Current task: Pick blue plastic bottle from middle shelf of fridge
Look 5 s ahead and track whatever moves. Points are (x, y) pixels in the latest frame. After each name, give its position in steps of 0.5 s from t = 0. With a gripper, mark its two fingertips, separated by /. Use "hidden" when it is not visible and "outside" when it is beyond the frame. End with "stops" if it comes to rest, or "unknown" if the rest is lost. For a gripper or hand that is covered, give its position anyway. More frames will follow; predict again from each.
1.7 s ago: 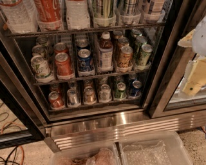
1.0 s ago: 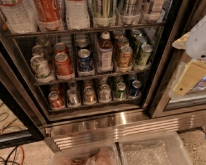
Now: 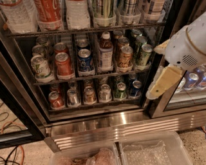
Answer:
yellow two-finger gripper: (148, 97)/(154, 50) (129, 101)/(139, 62) (122, 102)/(134, 66) (117, 100)/(131, 69) (106, 99)/(123, 79) (97, 96)/(117, 85) (93, 93)/(114, 83) (88, 89)/(114, 81) (81, 85)/(118, 78) (75, 81)/(121, 75) (72, 82)/(121, 77)

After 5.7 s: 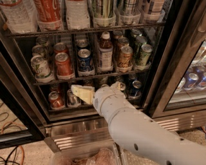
yellow two-finger gripper: (72, 87)/(118, 82) (72, 87)/(115, 82) (74, 84)/(117, 80) (74, 83)/(117, 79) (79, 79)/(113, 77) (80, 77)/(113, 74) (82, 74)/(115, 71) (81, 72)/(117, 68) (84, 71)/(117, 67) (91, 69)/(117, 67) (99, 66)/(120, 66)

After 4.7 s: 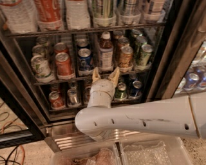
yellow two-finger gripper: (96, 68)/(118, 67) (99, 65)/(119, 65) (96, 63)/(116, 63) (95, 62)/(114, 61) (95, 60)/(113, 59) (96, 59)/(114, 58) (96, 58)/(114, 58) (96, 58)/(114, 58) stops

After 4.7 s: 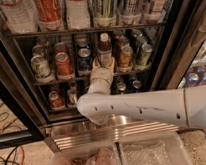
plastic bottle with white cap and blue label: (105, 53) (104, 53) (104, 54) (105, 54) (106, 55) (107, 56) (110, 55) (114, 54) (114, 55) stops
second plastic bottle with white cap: (103, 45) (103, 45) (103, 46) (103, 46) (103, 47) (103, 47) (103, 48) (103, 50) (103, 51) stops
yellow two-finger gripper: (96, 58)/(113, 57) (95, 56)/(113, 56) (95, 55)/(113, 55) (95, 55)/(113, 54) (97, 55)/(116, 54) (97, 55)/(117, 55) (100, 55)/(120, 55) (103, 56)/(123, 55) (103, 57)/(123, 55) stops

